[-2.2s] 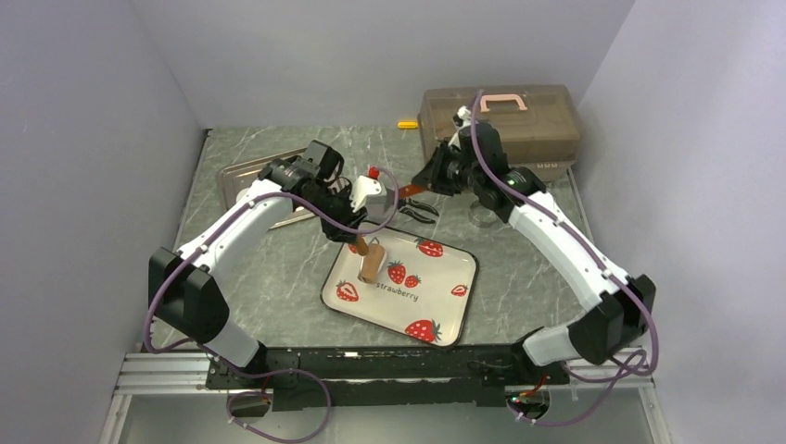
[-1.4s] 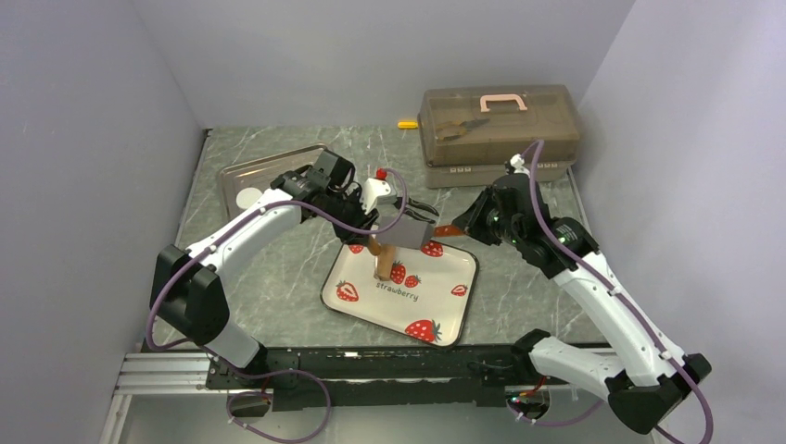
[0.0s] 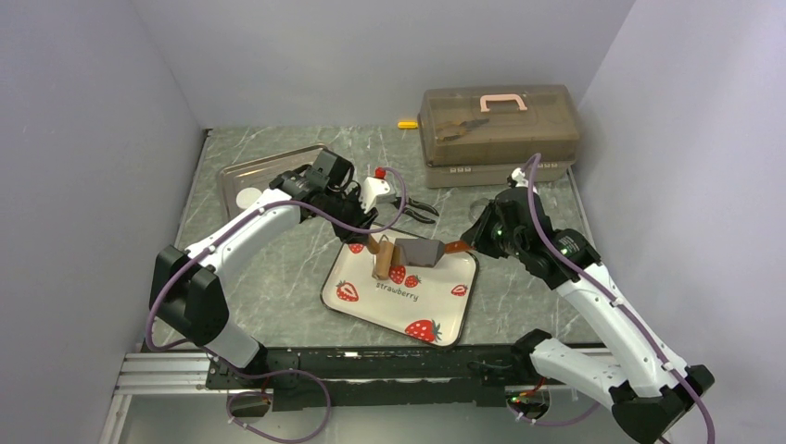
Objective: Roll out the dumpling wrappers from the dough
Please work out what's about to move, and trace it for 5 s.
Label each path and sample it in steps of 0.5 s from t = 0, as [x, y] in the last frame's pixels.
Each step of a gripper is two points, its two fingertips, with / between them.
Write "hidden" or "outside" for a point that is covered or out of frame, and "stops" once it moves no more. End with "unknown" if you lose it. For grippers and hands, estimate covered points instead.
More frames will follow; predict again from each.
wooden dough roller: [381, 253] [382, 252] [375, 237] [364, 230] [350, 228] [340, 225] [338, 224] [340, 227] [343, 231] [347, 237] [349, 241]
metal scraper with orange handle: [431, 251] [425, 250] [421, 249] [430, 232] [448, 205] [414, 185] [393, 170] [385, 172] stops
robot's left gripper: [366, 235]/[369, 242] [366, 234]/[369, 242] [370, 224]/[373, 232] [340, 206]/[344, 214] [338, 208]/[342, 217] [329, 208]/[333, 216] [327, 206]/[331, 215] [330, 207]/[334, 216] [332, 213]/[335, 222] [338, 218]/[341, 226] [339, 216]/[343, 224]
robot's right gripper: [464, 237]/[468, 238] [456, 237]/[460, 238] [458, 238]/[462, 240] [452, 220]/[456, 221] [489, 202]/[492, 204] [447, 175]/[449, 178] [413, 165]/[415, 167] [408, 186]/[421, 203] [389, 182]/[418, 180] [341, 242]/[354, 209] [327, 231]/[330, 221]

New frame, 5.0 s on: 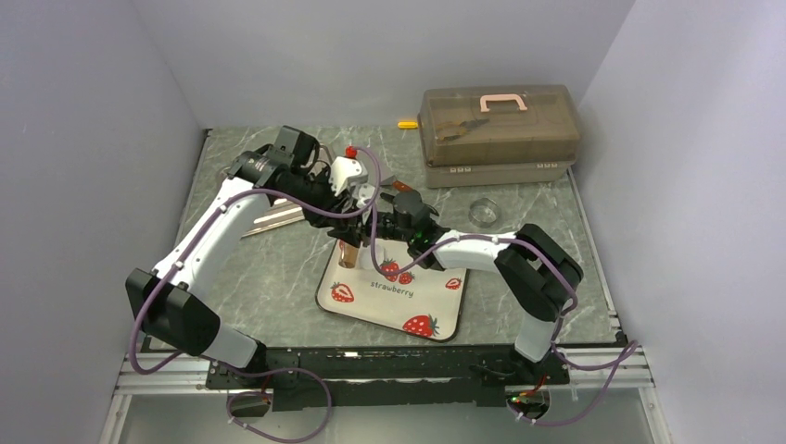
wooden dough roller: [349, 242] [362, 229] [374, 205] [372, 199] [366, 199] [358, 214] [351, 228] [350, 231] [355, 232] [371, 236] [387, 249]
robot's left gripper: [339, 217]/[342, 225] [341, 172]/[353, 206] [356, 191]/[368, 221] [364, 194]/[375, 221] [369, 200]/[372, 207] [363, 210]/[365, 218] [358, 224]/[359, 233] [355, 225]/[356, 233] [355, 225]/[357, 233] [341, 203]/[354, 231] [322, 238]/[343, 255]
robot's right gripper: [327, 232]/[330, 222] [348, 216]/[355, 210] [374, 174]/[383, 177] [368, 179]/[375, 182] [363, 177]/[371, 181] [364, 174]/[381, 181] [357, 198]/[373, 203] [363, 210]/[375, 214] [363, 211]/[370, 213] [381, 213]/[388, 210] [384, 242]/[391, 234]

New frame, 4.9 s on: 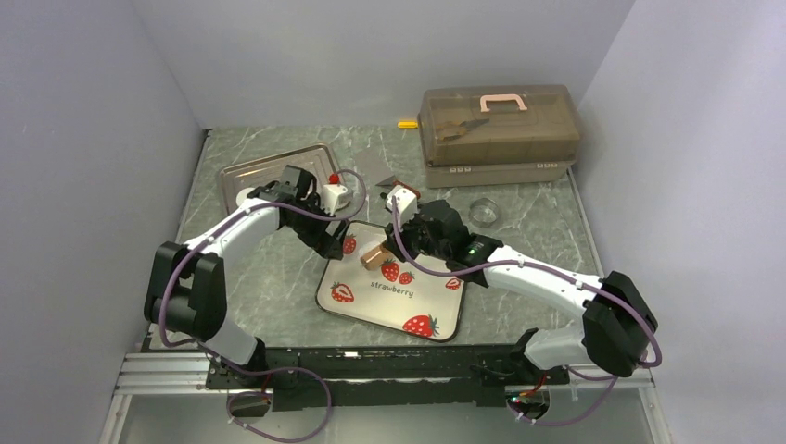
strawberry-print tray: [393, 281] [393, 281] [398, 281] [398, 290] [398, 297] stops
wooden dough roller: [387, 249] [387, 249] [389, 255] [383, 257] [380, 253] [384, 239] [378, 252] [377, 256] [381, 254] [389, 258] [389, 269]
white dough piece: [371, 255] [371, 255] [376, 256] [378, 260] [380, 263] stops
robot's left gripper: [322, 240]/[343, 257] [323, 244]/[344, 258] [339, 257]/[342, 258] [344, 254]/[344, 254] [348, 257]/[348, 257] stops
robot's right gripper: [383, 243]/[390, 235] [381, 241]/[388, 232] [383, 251]/[390, 243] [377, 249]/[383, 241] [389, 263]/[397, 255] [380, 235]/[389, 229] [385, 264]/[392, 255] [396, 275]/[403, 267] [379, 243]/[387, 235] [396, 271]/[403, 263] [402, 285]/[410, 277]

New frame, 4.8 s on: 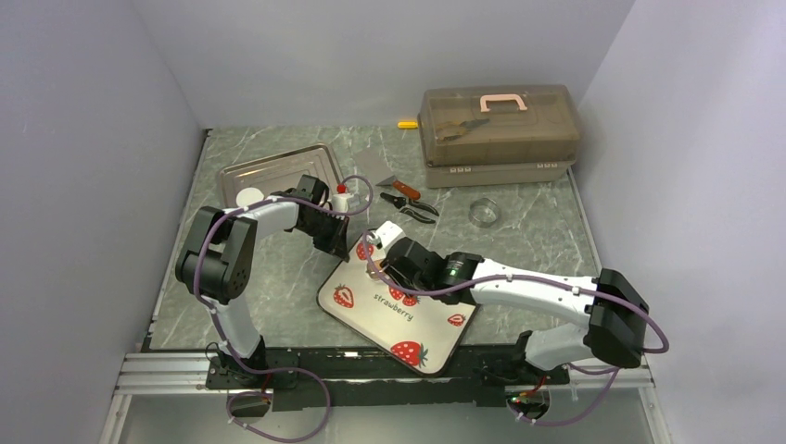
wooden dough roller: [391, 267] [384, 273] [380, 275] [379, 273] [378, 270] [373, 266] [373, 271] [375, 276] [375, 274] [368, 252] [374, 270]
white dough piece: [383, 266] [379, 267] [377, 267] [375, 267] [374, 266] [370, 266] stops
robot's right gripper: [399, 281]/[407, 273] [394, 286]/[401, 277] [396, 304]/[402, 295] [382, 277]/[387, 266] [377, 280]/[379, 269] [377, 273]/[380, 263] [363, 259]/[367, 248] [384, 287]/[386, 276] [386, 282]/[389, 271] [378, 259]/[381, 248] [395, 283]/[396, 272]

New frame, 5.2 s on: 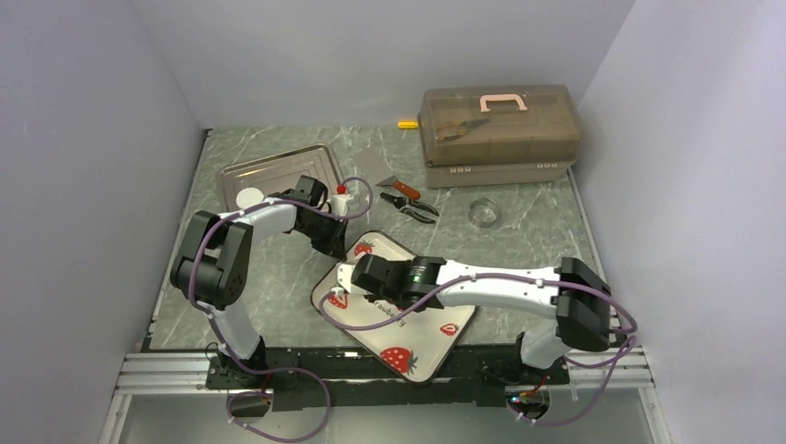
wooden dough roller: [377, 278] [369, 241] [381, 228] [385, 223] [377, 222] [370, 227] [364, 236] [361, 240] [358, 244] [369, 251] [403, 266]
robot's left gripper: [346, 259]/[347, 259] [356, 221]/[359, 226] [355, 180]/[357, 195] [390, 213]/[385, 235] [388, 213]/[384, 231] [389, 220]/[386, 233] [378, 242]/[376, 254] [378, 248]/[376, 259] [376, 249]/[375, 260] [374, 246]/[373, 257] [380, 229]/[381, 258]
robot's right gripper: [398, 277]/[399, 266] [407, 253]/[411, 242] [401, 251]/[408, 244] [390, 239]/[397, 236] [386, 230]/[392, 229] [388, 227]/[394, 225] [403, 257]/[413, 218] [389, 253]/[392, 217] [390, 247]/[393, 221] [391, 245]/[393, 233] [412, 265]/[418, 256]

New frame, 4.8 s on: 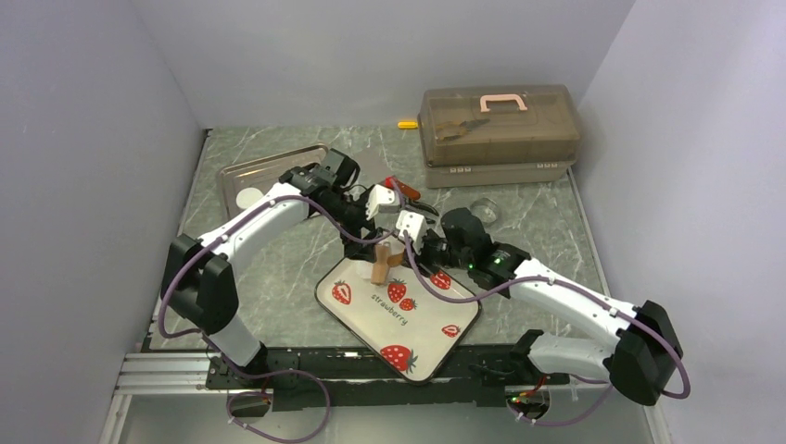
strawberry-print tray: [398, 305] [398, 305] [398, 305] [398, 305] [398, 305] [398, 305] [398, 305] [398, 305] [398, 305] [392, 299] [390, 283]
wooden dough roller: [395, 261] [415, 274] [419, 282] [430, 292] [435, 301] [436, 303] [438, 298] [427, 281] [428, 282] [426, 266] [390, 249]
white dough piece: [373, 266] [373, 266] [373, 266] [373, 266] [373, 266] [373, 266] [373, 266] [373, 266] [373, 266] [367, 261] [361, 253]
robot's left gripper: [376, 231]/[377, 261] [364, 229]/[373, 255] [354, 241]/[367, 264] [343, 245]/[358, 267] [343, 255]/[359, 274] [336, 247]/[353, 264] [304, 101]/[336, 128] [325, 240]/[348, 259] [336, 259]/[353, 277] [342, 259]/[342, 259] [330, 256]/[330, 256]
robot's right gripper: [402, 261]/[406, 250] [426, 272]/[434, 265] [432, 295]/[442, 291] [437, 327]/[448, 324] [435, 333]/[457, 329] [431, 326]/[445, 324] [438, 313]/[447, 312] [436, 294]/[445, 292] [442, 296]/[451, 294] [435, 276]/[444, 273] [396, 250]/[403, 246]

